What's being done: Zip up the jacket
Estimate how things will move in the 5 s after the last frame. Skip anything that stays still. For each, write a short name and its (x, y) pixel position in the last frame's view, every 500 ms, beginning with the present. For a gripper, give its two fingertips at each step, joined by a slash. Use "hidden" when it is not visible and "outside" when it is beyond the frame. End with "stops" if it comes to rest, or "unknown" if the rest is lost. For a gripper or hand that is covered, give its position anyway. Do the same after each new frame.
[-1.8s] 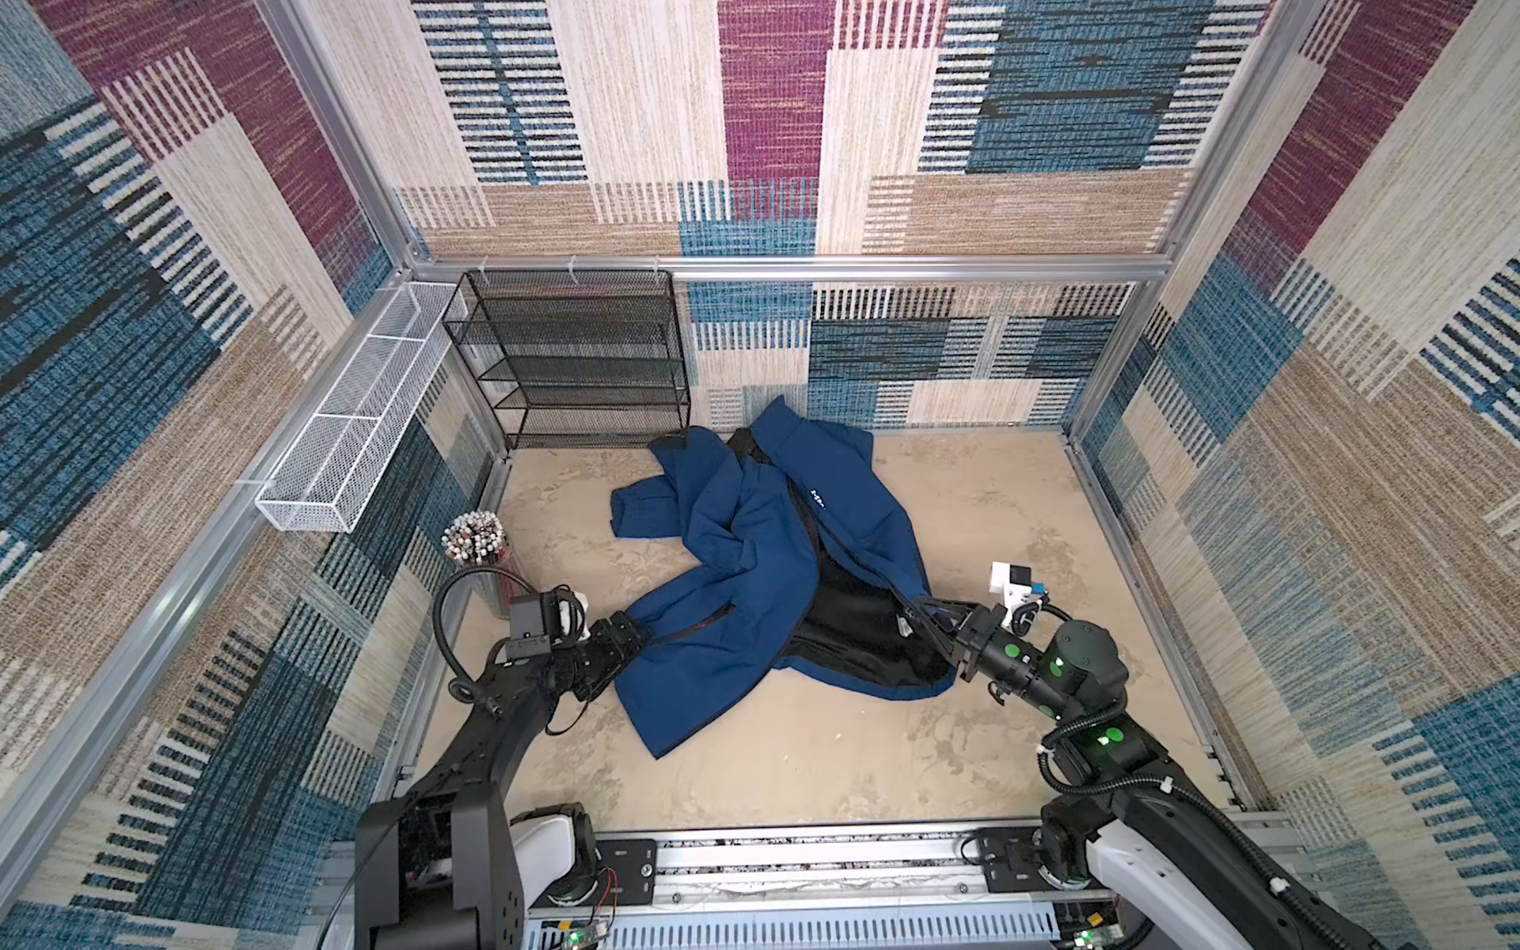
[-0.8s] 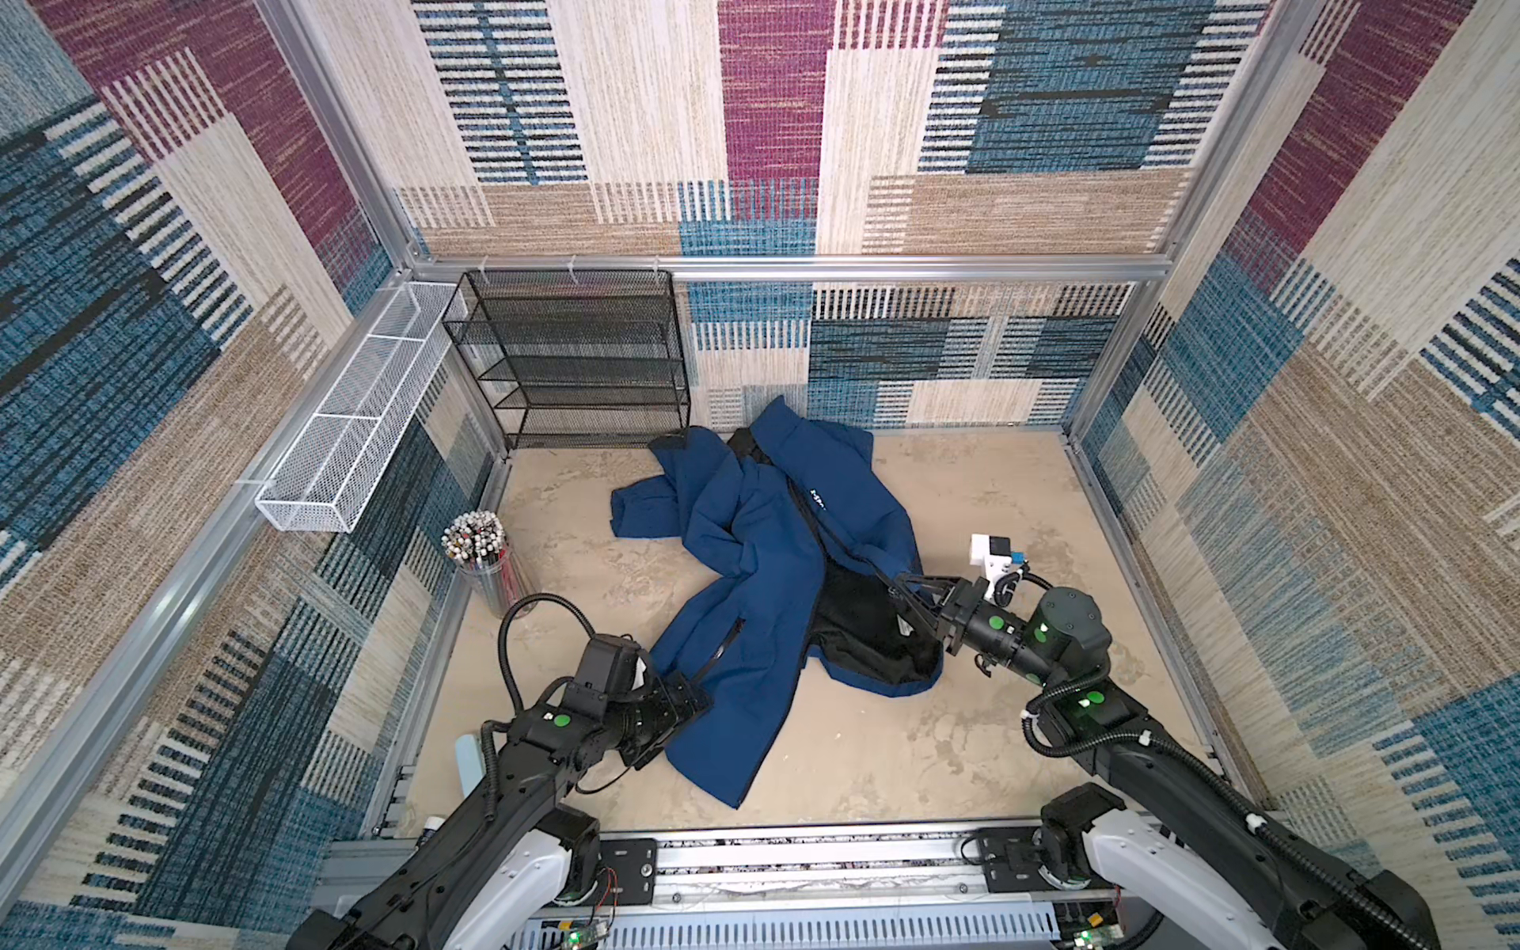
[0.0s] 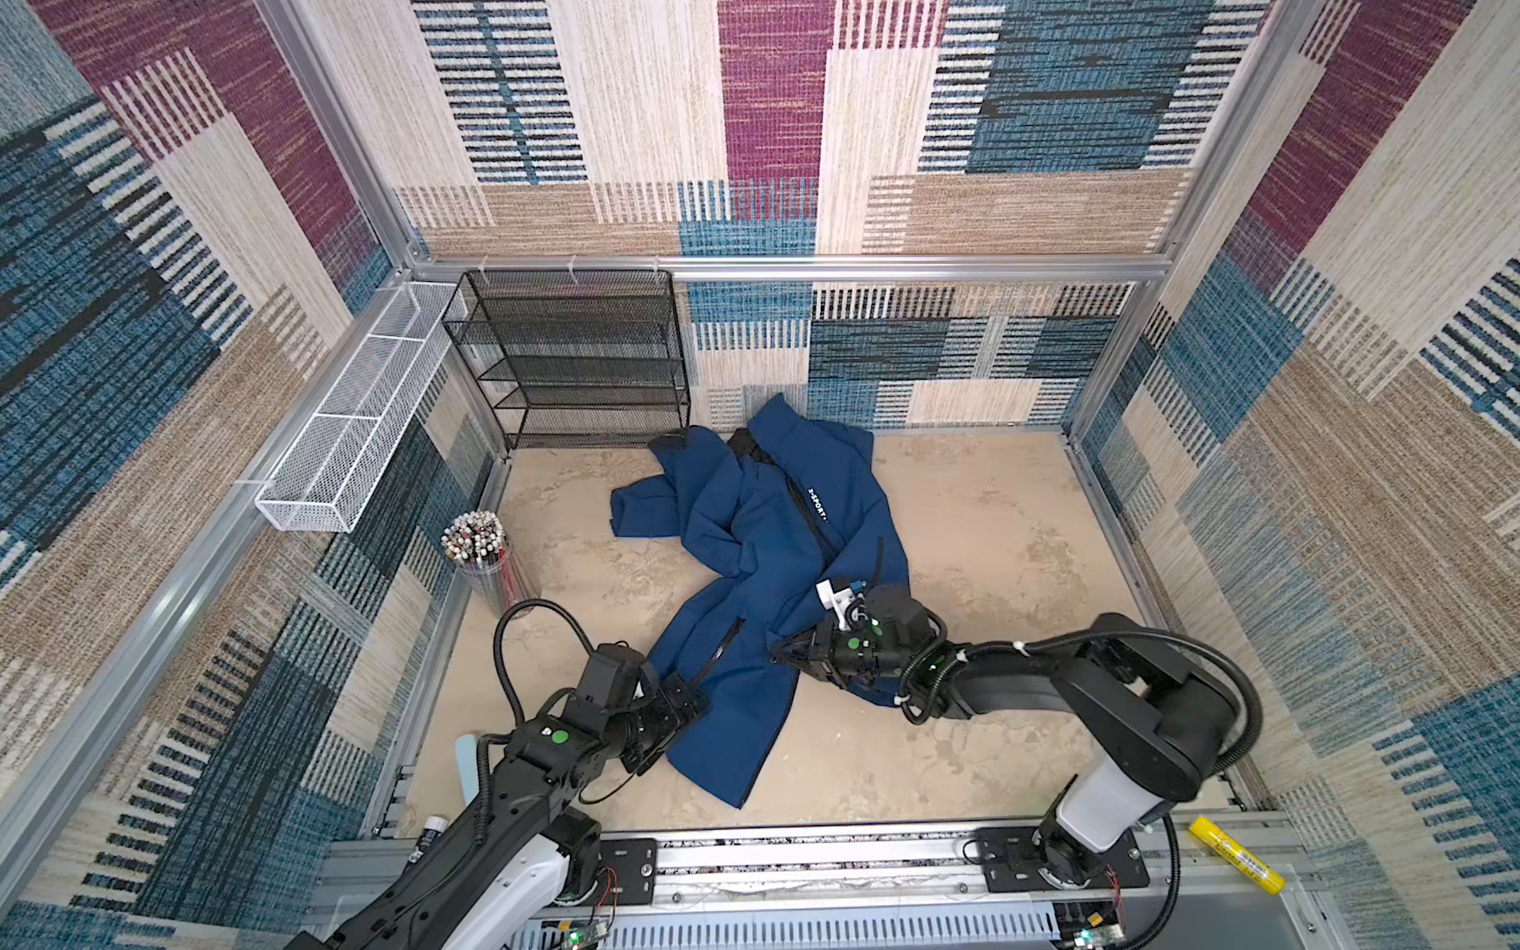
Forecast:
blue jacket with black lining: (769, 577) (765, 575) (758, 564) (756, 556) (757, 551) (768, 535) (781, 522) (793, 521) (805, 506) (810, 492) (834, 490)
robot's left gripper: (673, 737)/(708, 700) (675, 744)/(710, 708) (684, 750)/(720, 715) (689, 735)/(710, 714) (708, 708)/(709, 707) (749, 615)/(750, 614) (819, 452)/(820, 452) (829, 406)/(830, 406) (851, 377)/(851, 377) (879, 344)/(879, 344) (885, 314)/(885, 314)
robot's right gripper: (774, 650)/(775, 652) (731, 627)/(733, 629) (715, 594)/(716, 597) (726, 600)/(727, 602) (736, 589)/(736, 591) (820, 521)/(820, 523) (881, 473)/(880, 474) (907, 466)/(906, 465) (911, 440)/(911, 439) (894, 426)/(894, 425) (948, 398)/(949, 396)

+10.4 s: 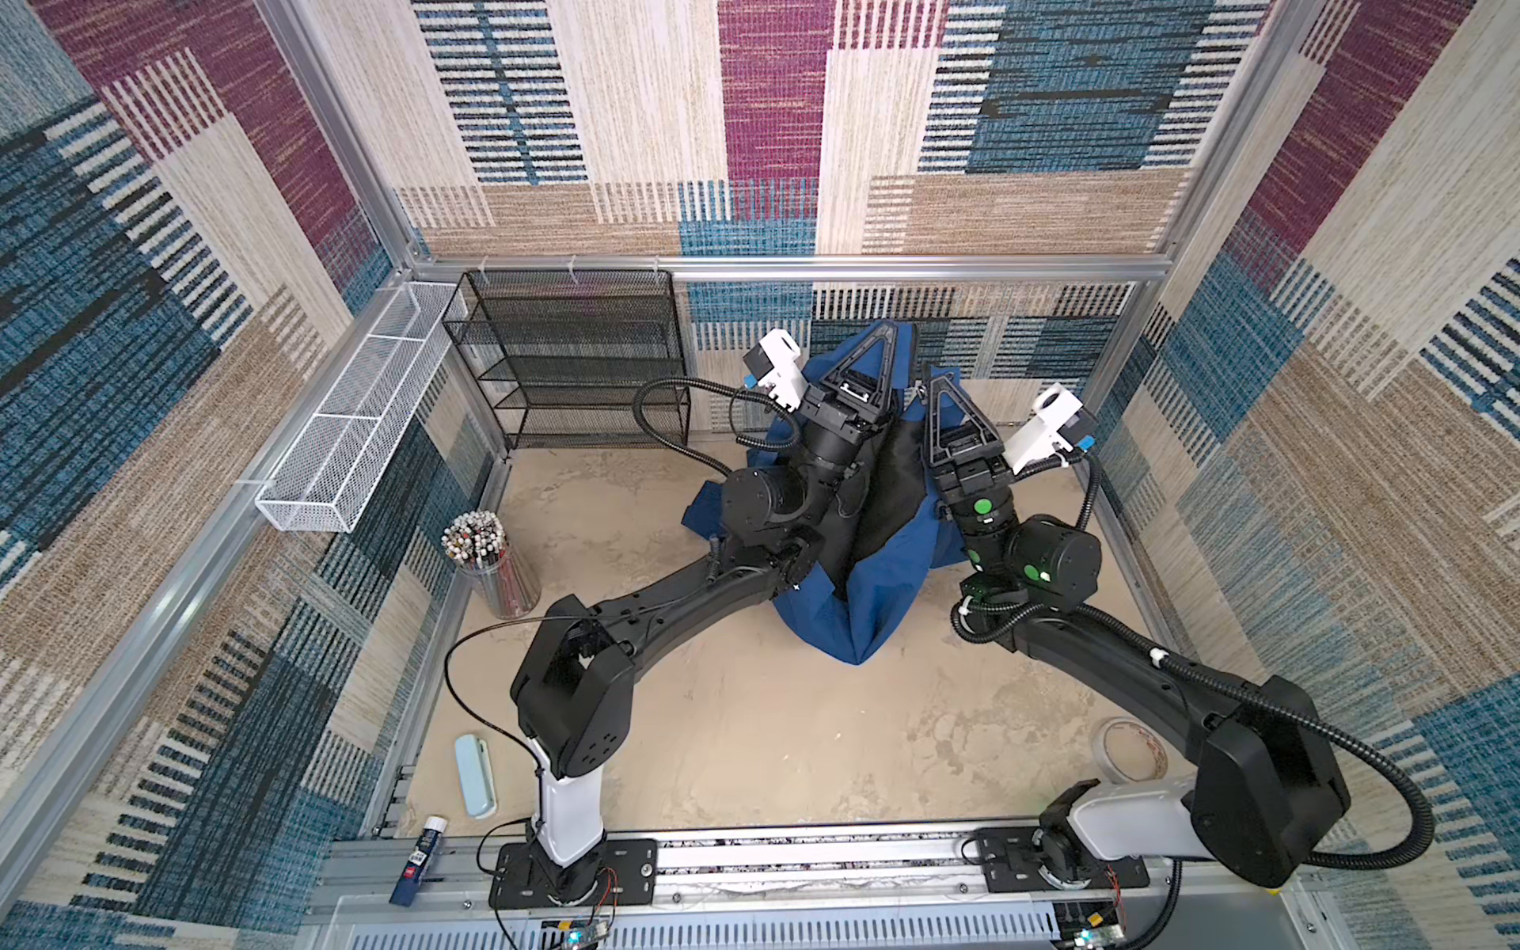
blue jacket with black lining: (843, 492) (856, 492) (869, 492) stops
robot's left gripper: (892, 326)/(892, 326) (879, 295)/(878, 295) (874, 279)/(873, 279) (872, 262)/(871, 263) (876, 249)/(875, 250) stops
robot's right gripper: (936, 379)/(935, 377) (951, 365)/(950, 362) (960, 343)/(960, 338) (967, 329)/(967, 323) (955, 320)/(956, 315) (947, 315)/(947, 310) stops

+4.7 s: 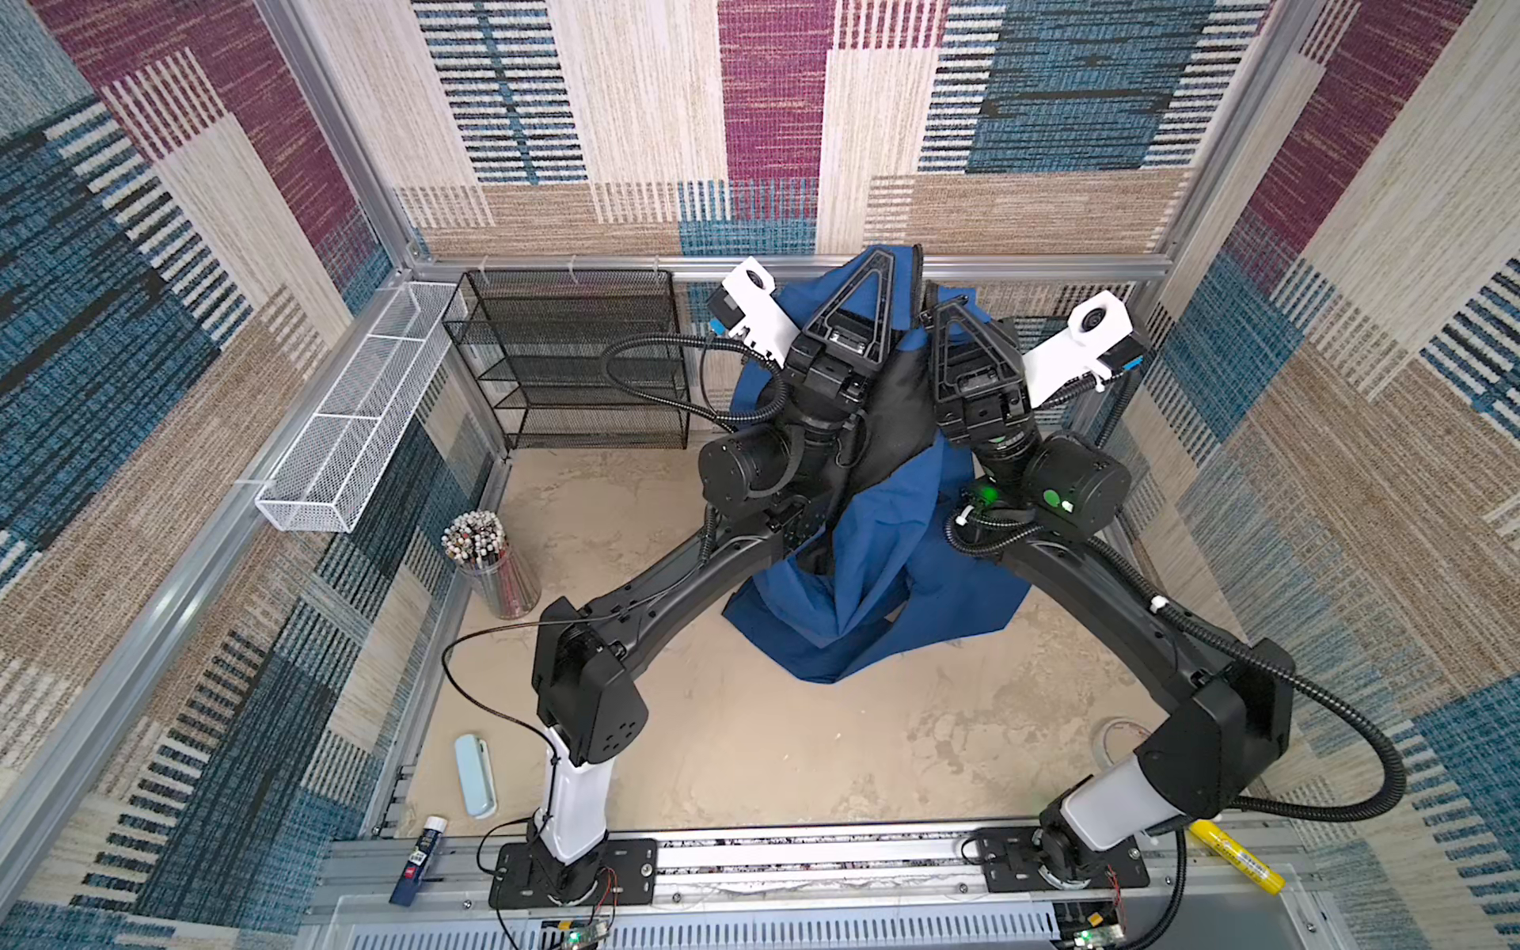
robot's left gripper: (886, 253)/(885, 254) (876, 242)/(876, 243) (882, 243)/(882, 244) (883, 241)/(882, 242) (883, 240)/(882, 242) (886, 246)/(885, 247) (868, 229)/(867, 230) stops

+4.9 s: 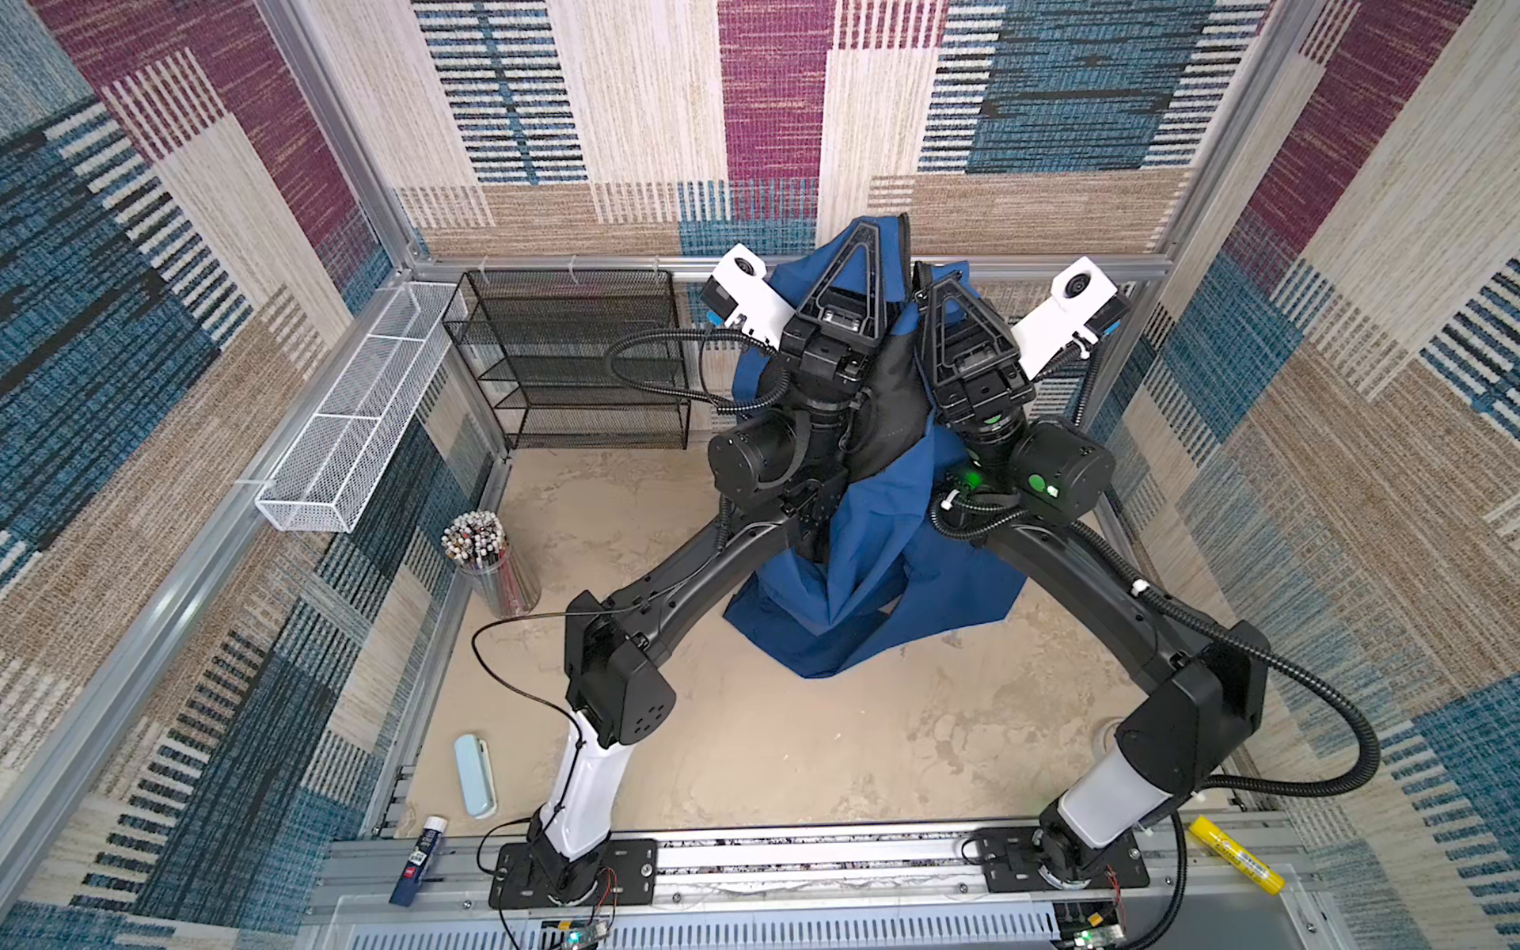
blue jacket with black lining: (869, 461) (867, 461) (867, 461) (867, 461) (867, 461) (867, 458) (867, 456) (867, 458) (869, 465) (869, 470) (851, 560)
robot's left gripper: (871, 224)/(869, 225) (865, 219)/(864, 220) (866, 219)/(865, 221) (867, 220)/(866, 221) (868, 221)/(868, 222) (871, 222)/(869, 224) (868, 221)/(866, 222) (872, 226)/(871, 227) (877, 230)/(876, 231) (879, 236)/(878, 237) (789, 344)/(789, 344)
robot's right gripper: (942, 281)/(939, 277) (943, 280)/(940, 275) (937, 280)/(935, 276) (941, 280)/(939, 275) (941, 281)/(938, 276) (938, 280)/(936, 275) (936, 277)/(934, 272) (934, 279)/(931, 275) (935, 284)/(933, 280) (938, 292)/(936, 288) (947, 379)/(947, 376)

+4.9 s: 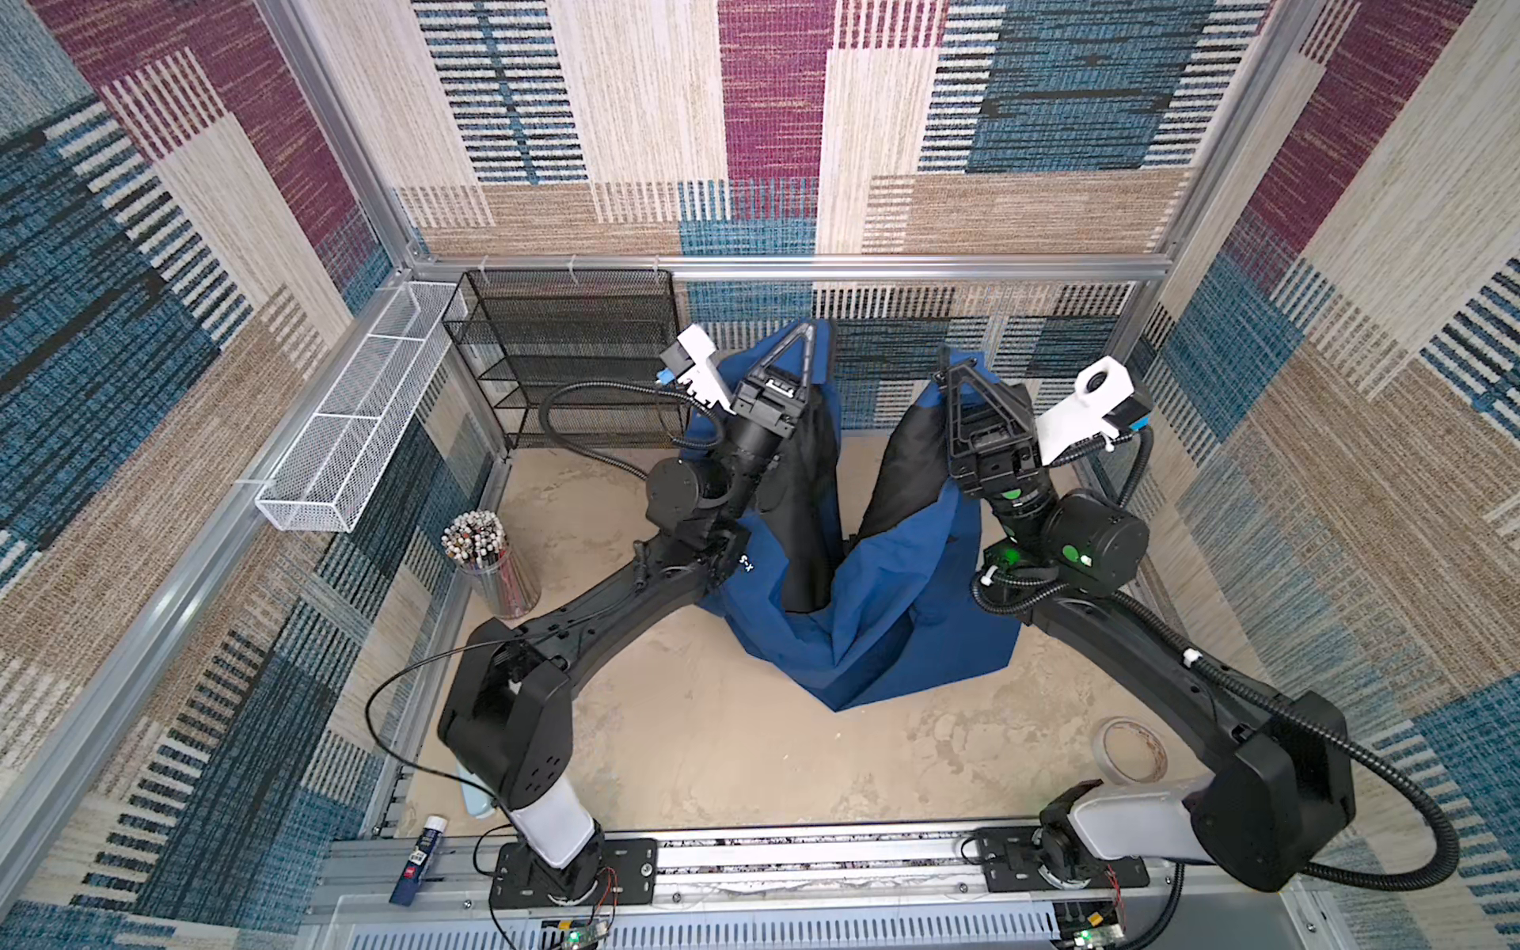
blue jacket with black lining: (855, 551) (826, 620) (817, 630) (811, 631) (805, 632) (805, 632) (805, 632) (805, 632) (805, 632) (815, 611) (836, 548)
robot's left gripper: (807, 324)/(807, 324) (765, 512)/(765, 511) (732, 584)/(736, 580) (725, 592)/(735, 581) (733, 569)/(741, 560) (740, 569)/(747, 562) (736, 573)/(746, 563) (740, 569)/(747, 563) (742, 560)/(743, 558) (786, 448)/(787, 448) (800, 346)/(801, 347)
robot's right gripper: (957, 365)/(957, 361) (901, 479)/(902, 477) (841, 552)/(842, 552) (835, 545)/(836, 545) (834, 544)/(835, 544) (834, 542)/(835, 541) (834, 540)/(834, 540) (834, 540)/(834, 540) (837, 539)/(837, 538) (851, 464)/(851, 463) (865, 370)/(865, 368)

